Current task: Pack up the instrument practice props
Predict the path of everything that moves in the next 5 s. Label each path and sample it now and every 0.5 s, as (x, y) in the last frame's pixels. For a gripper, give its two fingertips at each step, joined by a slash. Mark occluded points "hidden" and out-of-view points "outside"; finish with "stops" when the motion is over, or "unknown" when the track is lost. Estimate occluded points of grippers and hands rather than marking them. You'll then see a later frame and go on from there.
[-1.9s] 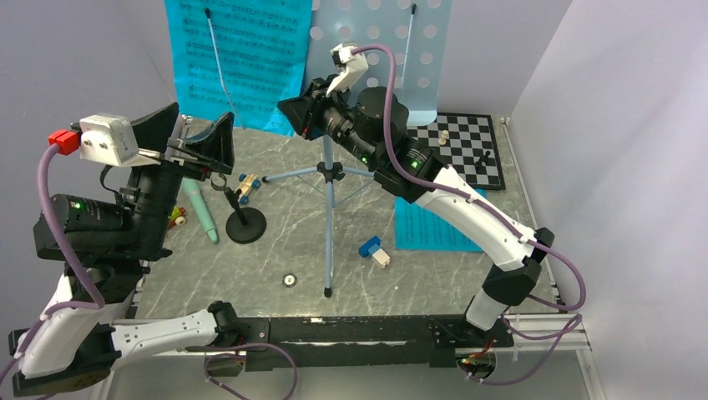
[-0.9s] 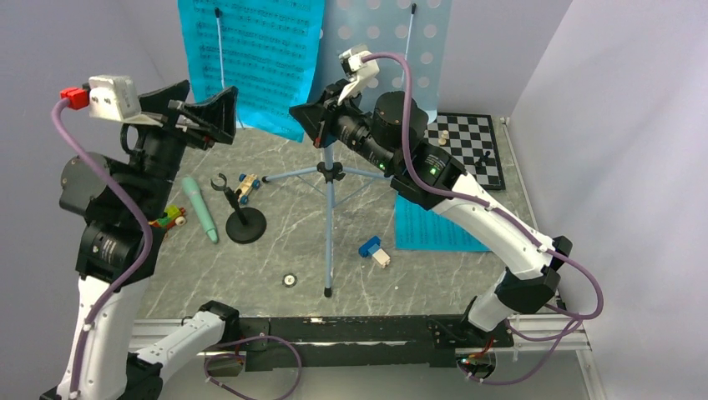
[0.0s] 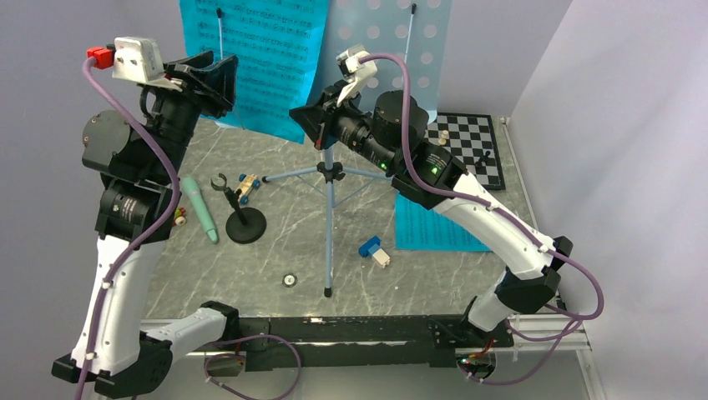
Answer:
blue sheet music page: (254, 60) (256, 61) (256, 61) (301, 51) (411, 86) (433, 154) (388, 202) (395, 192) (438, 163) (458, 132) (452, 147)
robot's left gripper: (212, 52)/(234, 55) (222, 52)/(227, 53) (223, 55)/(223, 55) (220, 58)/(220, 58) (215, 58)/(217, 59) (193, 67)/(225, 72) (169, 135)/(200, 141) (189, 154)/(216, 158) (196, 159)/(221, 164) (211, 161)/(234, 165) (232, 171)/(252, 175)
robot's right gripper: (291, 110)/(292, 110) (291, 112)/(291, 112) (291, 112)/(291, 112) (325, 99)/(325, 99) (420, 173)/(420, 172) (427, 228)/(427, 228) (407, 271)/(407, 270) (433, 216)/(433, 216) (485, 178)/(485, 178) (476, 82)/(476, 82) (453, 172)/(453, 172)

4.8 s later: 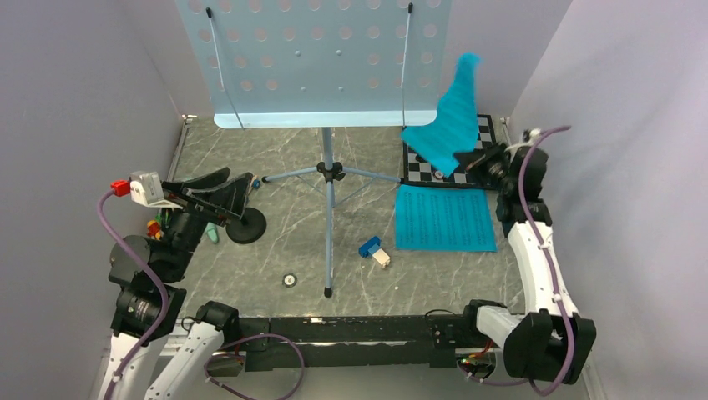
blue sheet music page: (448, 125) (461, 196) (478, 208) (478, 140) (457, 198) (461, 208) (460, 208) (460, 212) stops
robot's left gripper: (228, 167)/(249, 171) (242, 182)/(260, 185) (244, 185)/(262, 188) (245, 187)/(262, 190) (252, 194)/(269, 195) (253, 196)/(270, 197) (251, 202)/(270, 203) (250, 202)/(272, 202) (252, 203)/(276, 202) (258, 200)/(284, 202) (286, 157)/(308, 170)
robot's right gripper: (456, 152)/(457, 153) (457, 187)/(457, 188) (465, 151)/(465, 151) (460, 171)/(460, 171) (451, 212)/(452, 212) (447, 225)/(447, 226) (437, 223)/(445, 239) (440, 211)/(459, 228) (426, 204)/(452, 211) (408, 201)/(443, 200) (377, 207)/(406, 200)

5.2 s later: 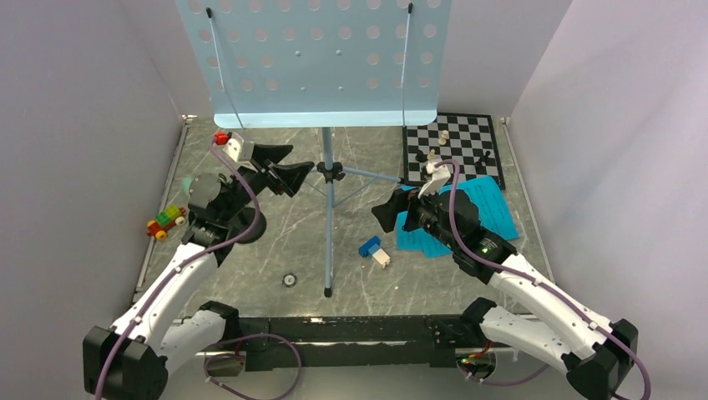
robot's left gripper: (292, 147)/(312, 162) (314, 137)/(331, 156) (322, 130)/(336, 142) (332, 126)/(336, 130) stops
robot's right gripper: (373, 208)/(401, 200) (369, 213)/(396, 205) (371, 213)/(397, 205) (368, 216)/(394, 207) (362, 188)/(379, 190) (341, 174)/(348, 179) (335, 171)/(337, 174) (335, 170)/(335, 170) (336, 169)/(337, 169) (334, 196)/(335, 195) (345, 185)/(367, 174)

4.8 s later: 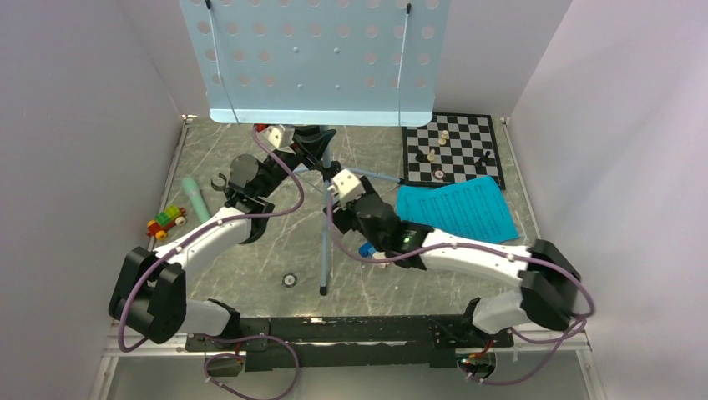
robot's right gripper: (335, 207)/(356, 190) (342, 185)/(358, 182) (335, 175)/(341, 176) (334, 174)/(335, 174) (334, 175)/(335, 175) (337, 177)/(338, 177) (336, 181)/(344, 174) (342, 193)/(367, 180) (348, 181)/(361, 188) (337, 170)/(341, 185) (335, 171)/(337, 179)

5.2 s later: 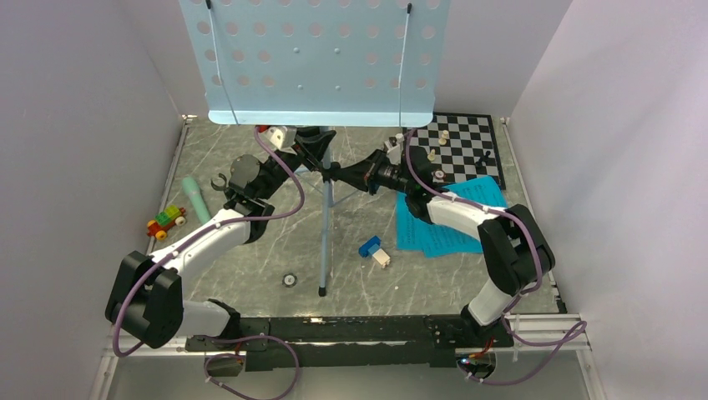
light blue music stand: (319, 114) (322, 116) (325, 118) (330, 118) (326, 117) (314, 118) (308, 122) stops
robot's left gripper: (331, 128)/(336, 132) (329, 127)/(334, 131) (335, 131)/(340, 135) (340, 130)/(344, 134) (335, 130)/(340, 134) (325, 133)/(330, 137) (320, 136)/(325, 140) (316, 143)/(327, 150) (308, 149)/(325, 162) (298, 175)/(315, 187) (298, 201)/(315, 210)
robot's right gripper: (336, 174)/(336, 175) (333, 174)/(334, 174) (339, 179)/(340, 178) (348, 188)/(360, 176) (350, 178)/(376, 167) (334, 184)/(352, 184) (351, 189)/(369, 180) (353, 188)/(371, 178) (355, 185)/(375, 173) (365, 161)/(377, 153) (340, 143)/(345, 130)

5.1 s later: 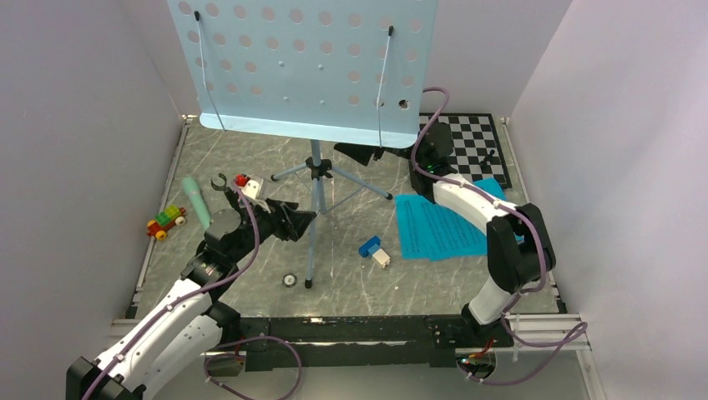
blue sheet music page: (467, 219) (467, 219) (467, 219) (467, 219) (467, 219) (467, 219) (467, 219) (467, 219) (473, 220) (483, 223) (483, 223)
blue sheet music page: (447, 225) (447, 225) (447, 225) (447, 225) (447, 225) (447, 225) (447, 225) (447, 225) (453, 227) (462, 230) (462, 230)
light blue music stand: (308, 124) (303, 124) (298, 124) (302, 124) (303, 124) (303, 124) (306, 123) (326, 125) (349, 126) (359, 125) (360, 123)
robot's left gripper: (298, 204)/(314, 212) (292, 213)/(309, 220) (293, 216)/(309, 223) (294, 217)/(309, 223) (297, 218)/(312, 224) (300, 219)/(315, 225) (302, 220)/(316, 227) (295, 213)/(313, 221) (295, 194)/(320, 206) (316, 182)/(338, 203) (331, 170)/(352, 190)
robot's right gripper: (335, 146)/(339, 132) (318, 143)/(321, 127) (309, 142)/(313, 124) (311, 148)/(318, 129) (309, 143)/(317, 121) (300, 137)/(307, 114) (298, 130)/(299, 124) (313, 139)/(315, 132) (336, 142)/(338, 136) (340, 136)/(342, 131) (340, 136)/(341, 130)

